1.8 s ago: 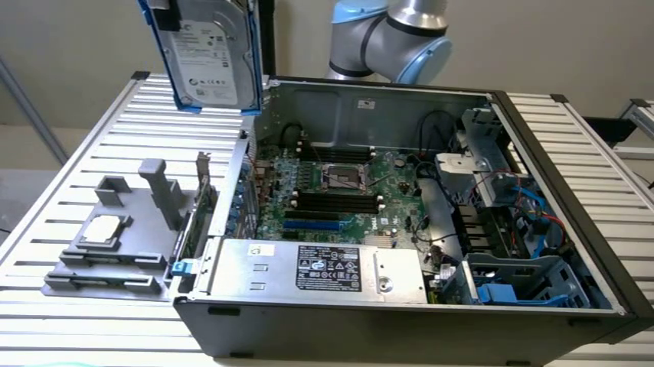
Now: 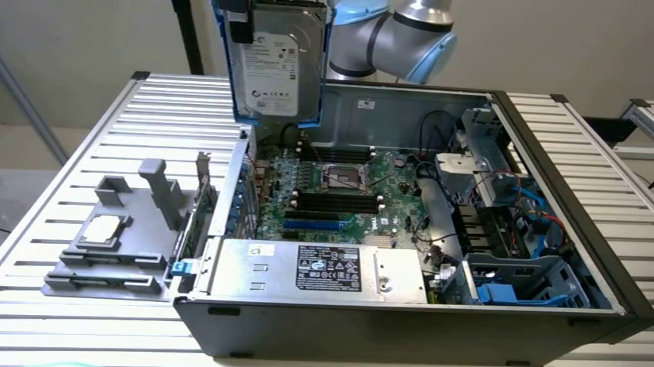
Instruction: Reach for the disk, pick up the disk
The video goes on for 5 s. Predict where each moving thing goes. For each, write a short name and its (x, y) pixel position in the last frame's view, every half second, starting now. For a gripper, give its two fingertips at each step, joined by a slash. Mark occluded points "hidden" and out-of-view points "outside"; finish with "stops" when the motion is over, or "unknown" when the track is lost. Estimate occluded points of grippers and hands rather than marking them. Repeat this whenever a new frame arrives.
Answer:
hard disk in blue caddy: (274, 63) (290, 69) (305, 75) (320, 81) (333, 86) (349, 93) (367, 100) (390, 108) (414, 115) (438, 121) (462, 128)
black robot gripper: (242, 43)/(244, 36) (258, 47)/(259, 40) (273, 52)/(274, 44) (288, 58)/(288, 50) (303, 66)/(303, 57) (318, 73)/(318, 64) (336, 80)/(336, 71) (360, 89)/(359, 79) (386, 96)/(385, 86) (413, 103)/(411, 92) (441, 110)/(438, 99)

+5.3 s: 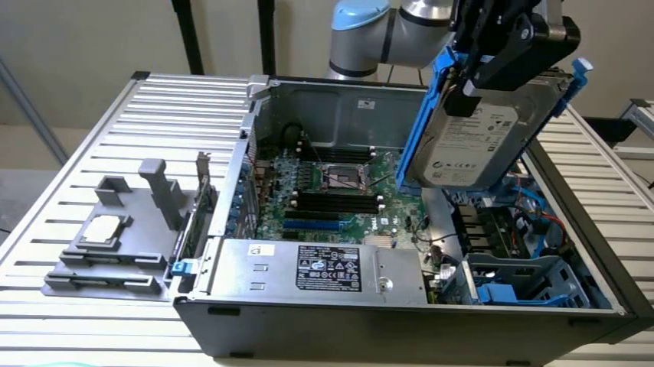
hard disk in blue caddy: (476, 133) (501, 137) (525, 142) (550, 147) (574, 152) (584, 161) (589, 171) (595, 181) (596, 190) (594, 196) (592, 200)
black robot gripper: (457, 114)/(454, 103) (488, 117)/(484, 106) (520, 120)/(515, 109) (551, 123)/(546, 112) (582, 126)/(576, 115) (593, 136)/(587, 125) (600, 149)/(593, 137) (606, 161)/(599, 149) (607, 170)/(600, 158) (605, 176)/(597, 164) (602, 181)/(595, 169)

